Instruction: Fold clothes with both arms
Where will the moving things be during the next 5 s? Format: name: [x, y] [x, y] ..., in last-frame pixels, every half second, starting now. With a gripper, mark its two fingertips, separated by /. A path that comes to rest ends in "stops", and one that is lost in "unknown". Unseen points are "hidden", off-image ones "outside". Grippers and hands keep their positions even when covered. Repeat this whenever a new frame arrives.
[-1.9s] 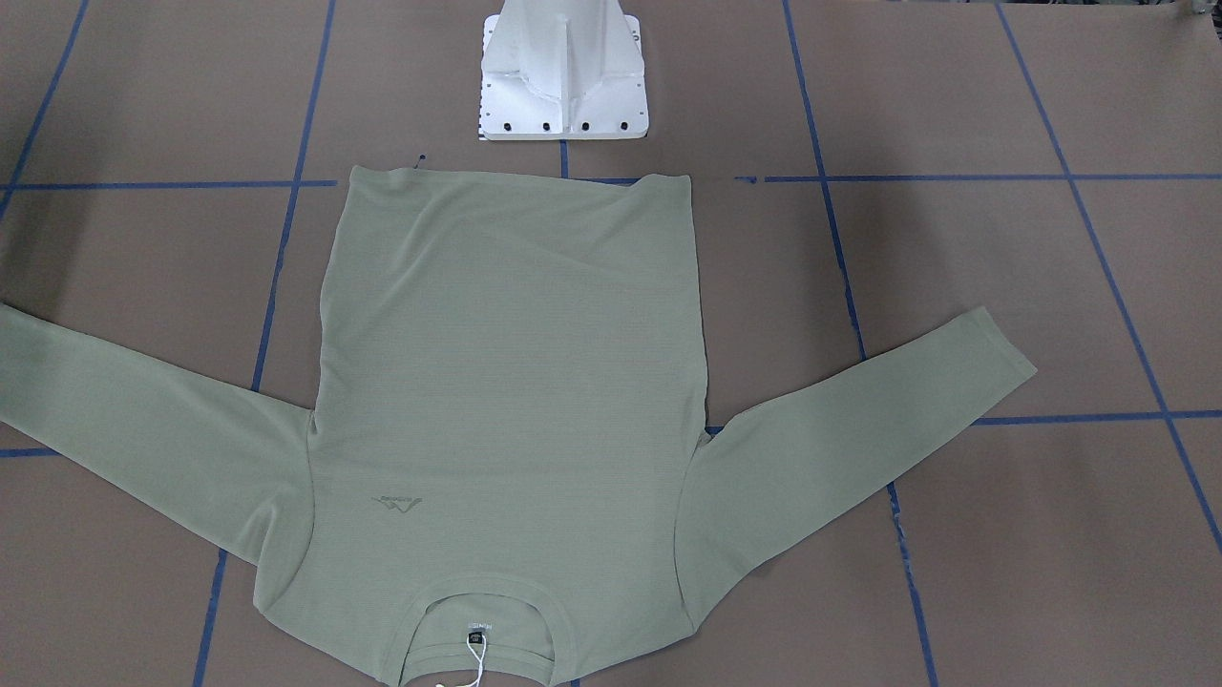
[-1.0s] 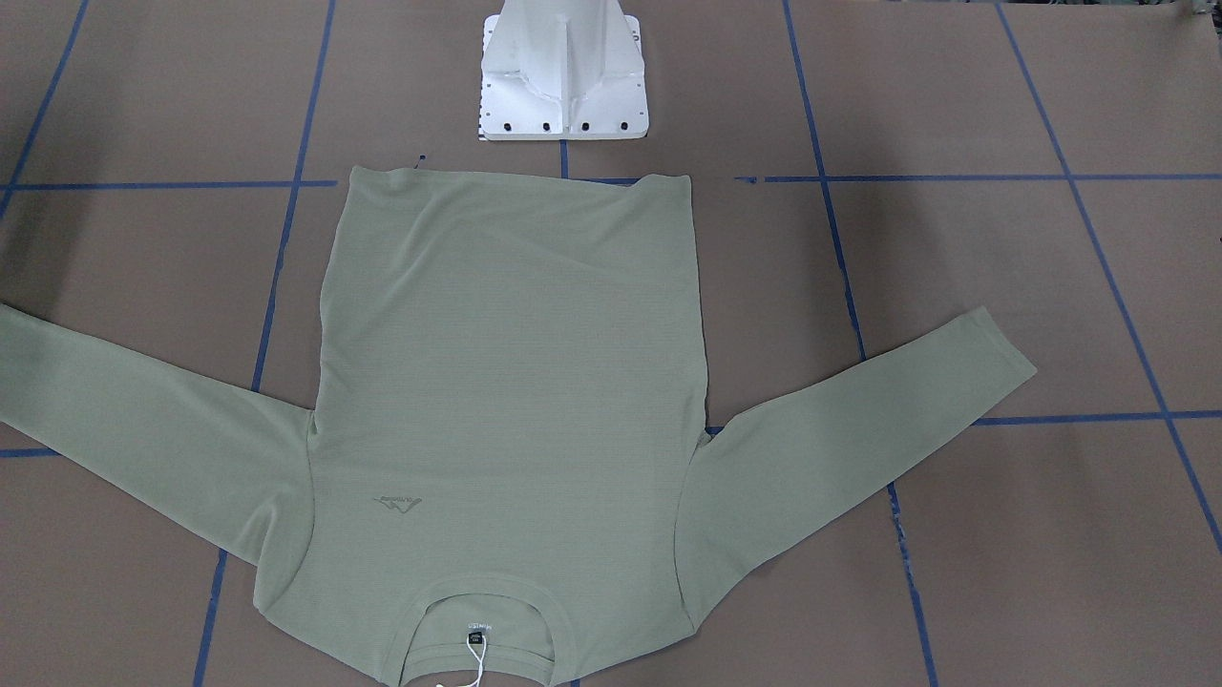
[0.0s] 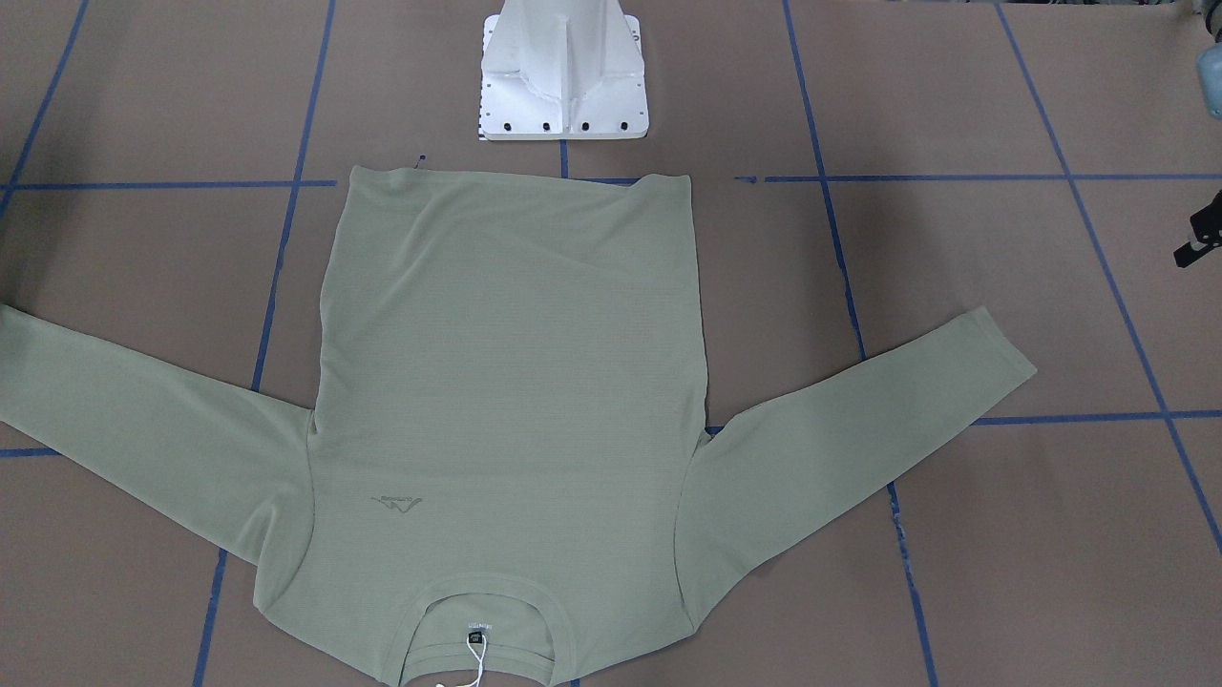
green long-sleeved shirt: [500, 433] [500, 433] [500, 433] [500, 433] [500, 433] [500, 433] [513, 433] [529, 432] [545, 431] stops
robot's right gripper: outside outside outside outside outside outside [20, 365]/[19, 365] [300, 373]/[298, 373] [577, 432]/[575, 432] [675, 439]/[673, 439] [687, 447]/[685, 447]

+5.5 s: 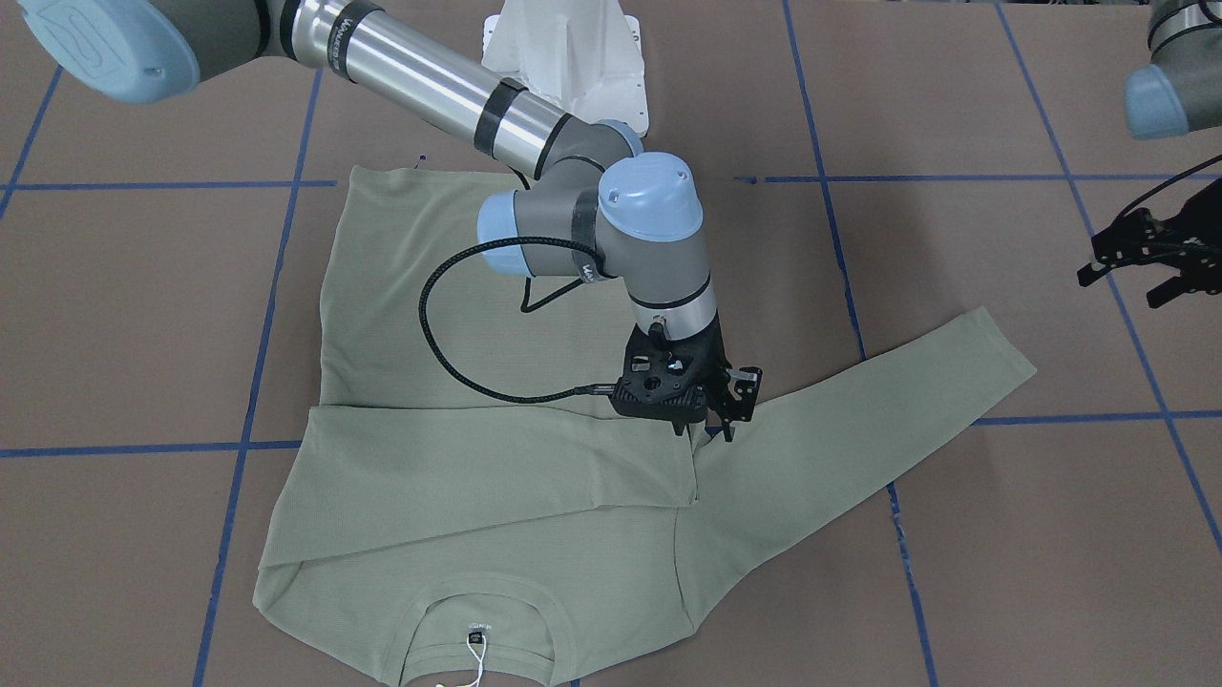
green long-sleeved shirt: [548, 431] [548, 431] [548, 431] [548, 431] [548, 431] [546, 432] [544, 433] [542, 433] [527, 432] [510, 431] [506, 431]
robot's left gripper: [1145, 304]/[1081, 283] [1071, 328]/[1012, 316] [1059, 350]/[1002, 342] [1049, 361]/[997, 355] [1041, 365]/[1000, 361] [1030, 364]/[997, 361] [998, 364]/[997, 364] [948, 347]/[946, 347] [764, 332]/[763, 331] [492, 364]/[490, 364] [386, 397]/[384, 397]
robot's right gripper: [728, 437]/[684, 432] [686, 393]/[611, 382] [568, 376]/[498, 366] [543, 370]/[475, 361] [541, 371]/[473, 361] [541, 370]/[472, 361] [538, 370]/[470, 361] [476, 350]/[411, 343] [296, 359]/[229, 357] [161, 356]/[89, 356] [92, 350]/[16, 350]

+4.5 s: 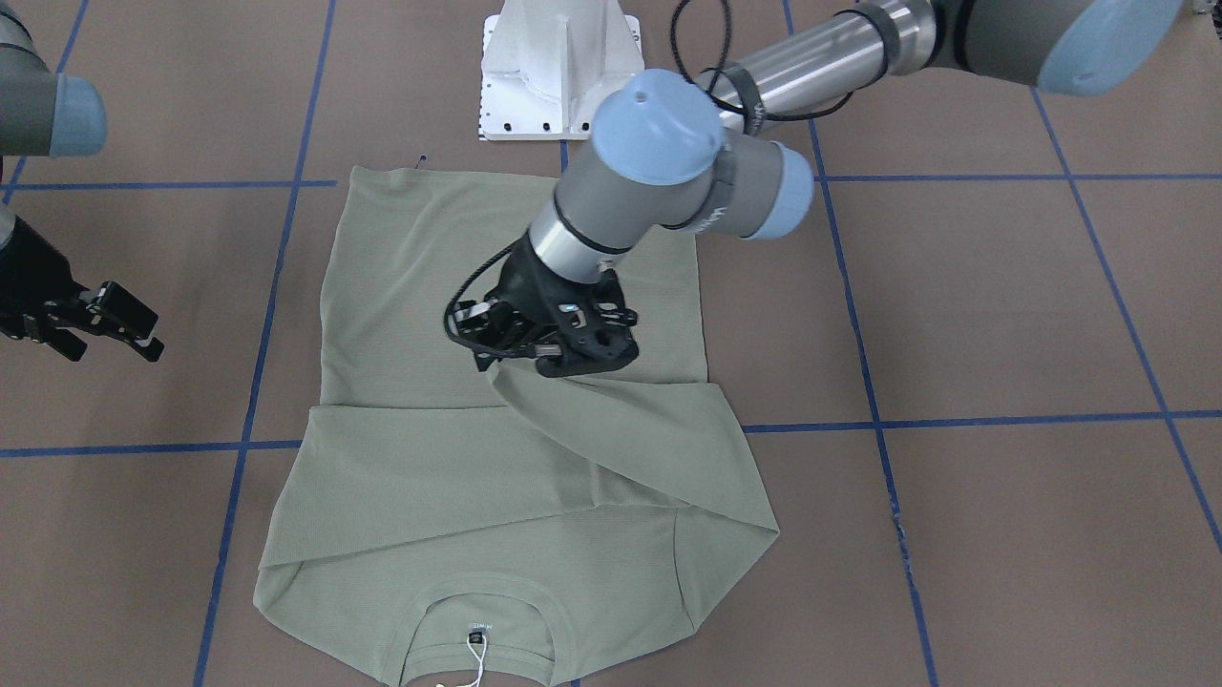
robot's left gripper: [487, 365]/[485, 365] [384, 398]/[382, 398] [351, 403]/[349, 403] [363, 410]/[319, 415] [414, 352]/[344, 351] [578, 302]/[514, 291] [638, 294]/[576, 282] [657, 291]/[597, 280] [666, 291]/[606, 281] stops
robot's right gripper: [158, 356]/[86, 356] [91, 350]/[15, 350] [73, 345]/outside [68, 334]/outside [129, 325]/[63, 323] [306, 261]/[254, 250] [393, 194]/[347, 179] [394, 167]/[354, 152] [386, 174]/[351, 158] [379, 178]/[350, 165] [364, 178]/[350, 172]

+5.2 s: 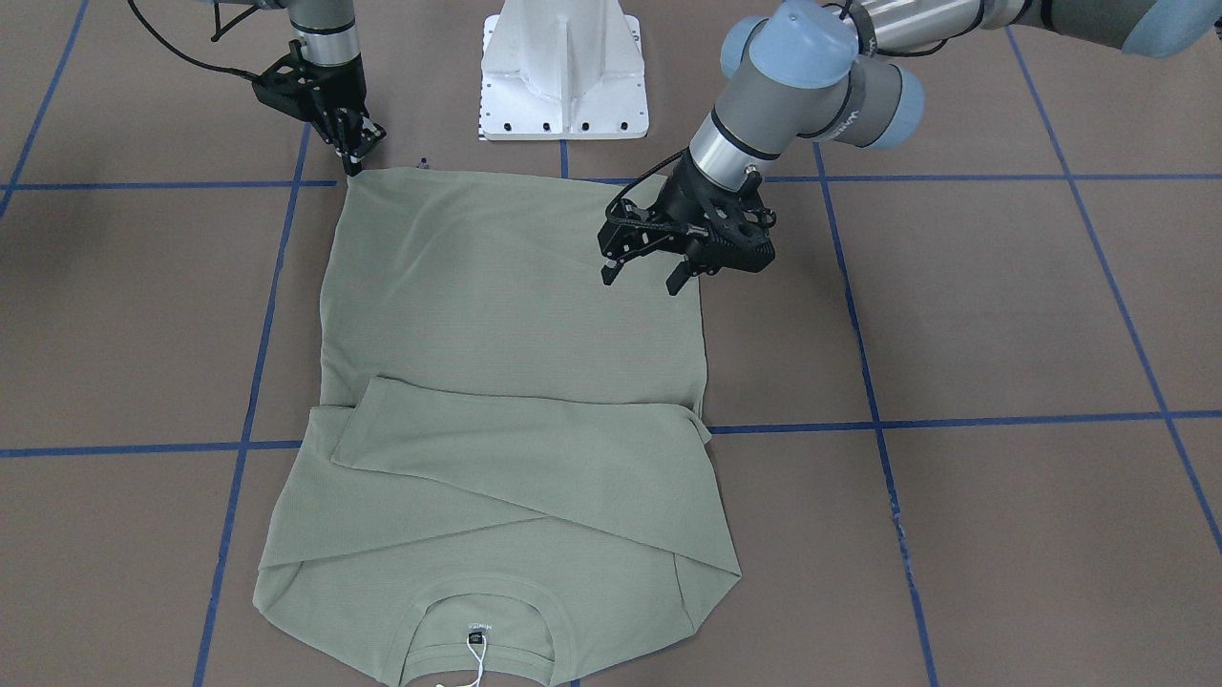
green long-sleeved shirt: [504, 431] [504, 431] [504, 431] [504, 430] [504, 429] [504, 429] [504, 428] [505, 424] [508, 402] [512, 379] [514, 380]
robot's left gripper: [666, 291]/[607, 281] [655, 275]/[598, 272] [665, 205]/[613, 212] [698, 183]/[651, 197] [701, 179]/[659, 193] [690, 183]/[669, 190] [678, 182]/[678, 182] [692, 150]/[691, 151] [680, 96]/[680, 96] [680, 89]/[680, 89] [709, 175]/[709, 175]
robot's right gripper: [356, 176]/[353, 174] [356, 166]/[356, 166] [353, 155]/[353, 155] [353, 154]/[353, 154] [354, 154]/[354, 154] [354, 154]/[353, 154] [354, 155]/[353, 155] [356, 146]/[355, 146] [348, 107]/[348, 107] [337, 94]/[337, 94] [334, 157]/[334, 157]

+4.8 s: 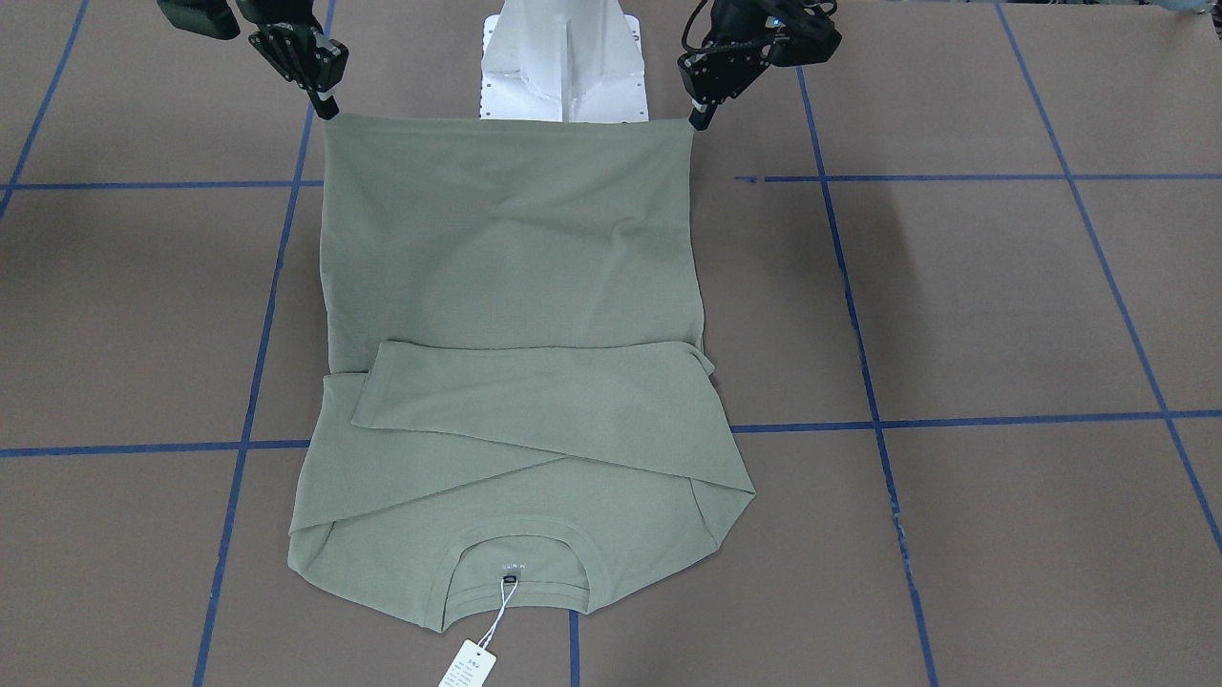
green long-sleeved shirt: [514, 366] [514, 398] [515, 430] [516, 445] [516, 445] [516, 445] [516, 445] [515, 448] stops
robot's left gripper: [696, 126]/[695, 126] [738, 254]/[737, 254] [771, 372]/[771, 372] [783, 444]/[783, 444] [767, 443]/[765, 443] [740, 426]/[716, 429] [726, 433]/[701, 433] [712, 422]/[688, 421] [697, 419]/[696, 419] [739, 444]/[737, 444] [760, 477]/[759, 477]
robot's right gripper: [332, 118]/[332, 118] [316, 239]/[315, 239] [278, 377]/[278, 377] [289, 471]/[289, 471] [299, 487]/[299, 487] [302, 488]/[302, 488] [303, 487]/[302, 487] [304, 486]/[304, 486] [310, 481]/[309, 481] [291, 491]/[290, 491] [282, 512]/[281, 512]

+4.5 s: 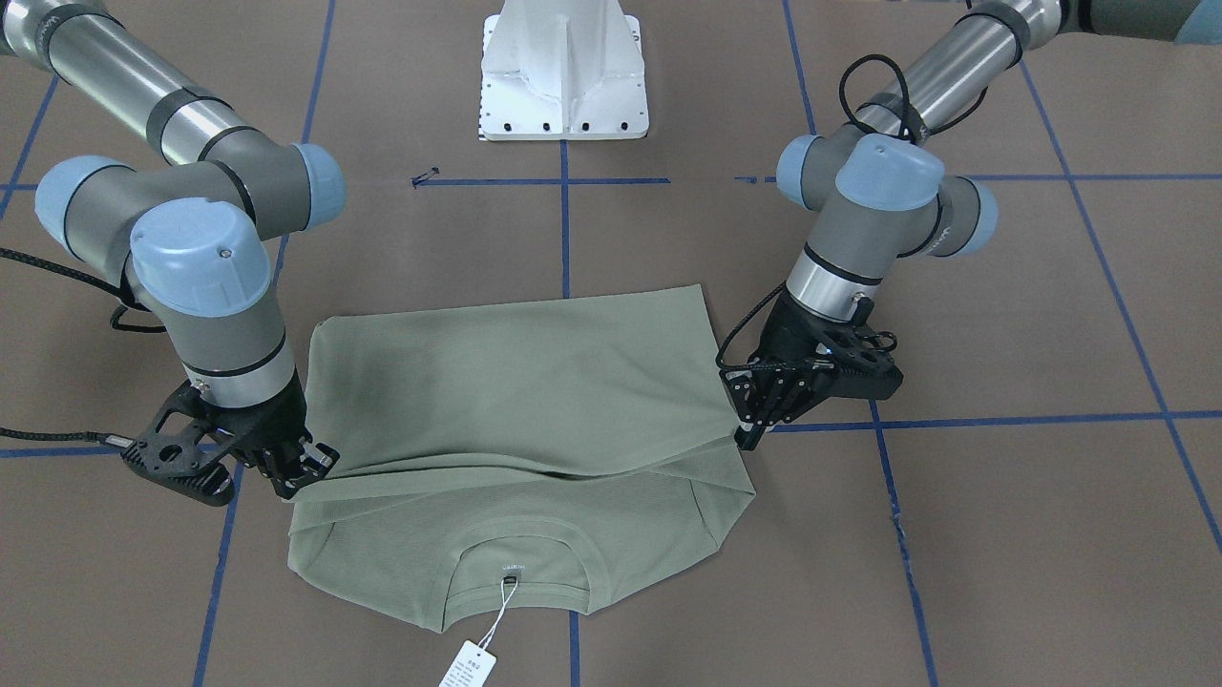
green long-sleeved shirt: [514, 454] [514, 456] [514, 458] [514, 460] [514, 460] [514, 460] [514, 460] [514, 460] [514, 460] [511, 459] [485, 404]
robot's left gripper: [740, 445]/[739, 445] [761, 478]/[759, 478] [767, 509]/[765, 509] [772, 517]/[766, 517] [787, 512]/[749, 516] [786, 500]/[747, 502] [789, 496]/[751, 498] [788, 496]/[750, 498] [788, 495]/[750, 497] [787, 495]/[749, 497] [781, 490]/[742, 491]
robot's right gripper: [290, 491]/[290, 491] [282, 513]/[281, 513] [282, 530]/[282, 530] [295, 541]/[274, 532] [312, 532]/[271, 517] [303, 429]/[263, 411] [329, 367]/[294, 346] [348, 353]/[316, 332] [342, 349]/[317, 332] [322, 333]/[320, 332] [324, 280]/[322, 279]

